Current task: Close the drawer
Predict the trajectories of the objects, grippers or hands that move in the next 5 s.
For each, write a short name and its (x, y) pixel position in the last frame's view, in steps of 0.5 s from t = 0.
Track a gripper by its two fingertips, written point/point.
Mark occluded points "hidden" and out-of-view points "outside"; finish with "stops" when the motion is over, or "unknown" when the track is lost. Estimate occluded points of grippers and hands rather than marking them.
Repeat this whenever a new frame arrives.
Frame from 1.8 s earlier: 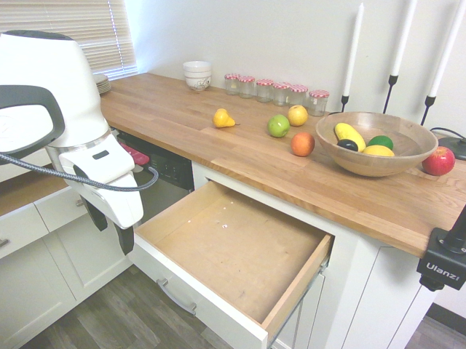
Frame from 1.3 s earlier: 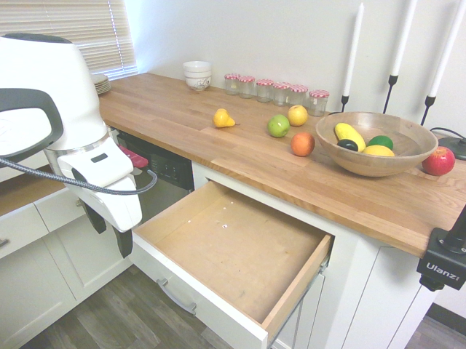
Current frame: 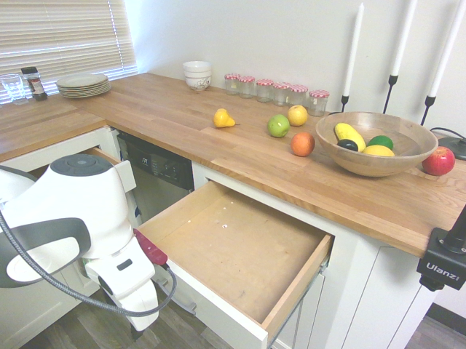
white wooden drawer with metal handle: (227, 262) (227, 262) (227, 262) (227, 262) (227, 262) (228, 261) (229, 261) (230, 260) (236, 256) (243, 250) (249, 244)
gripper: (138, 330)/(117, 303) outside/(120, 330) outside/(127, 333) outside/(133, 332) (153, 342)/(142, 332) (150, 334)/(149, 333) (156, 326)/(156, 326) (170, 309)/(170, 309) (181, 295)/(181, 295) (195, 281)/(195, 281) (208, 263)/(208, 263)

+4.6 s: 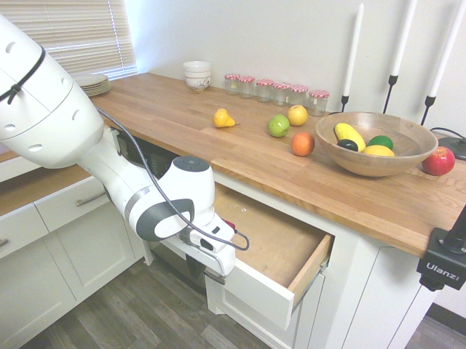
white wooden drawer with metal handle: (245, 249) (250, 243) (255, 239) (257, 236) (260, 234) stops
gripper: (197, 277)/(197, 277) (211, 260)/(211, 260) (223, 253)/(223, 253) (231, 249)/(231, 249) (236, 243)/(236, 243) (242, 237)/(242, 237) (242, 237)/(242, 237) (242, 238)/(242, 238) (246, 239)/(241, 237) (250, 243)/(236, 236) (234, 256)/(212, 243)

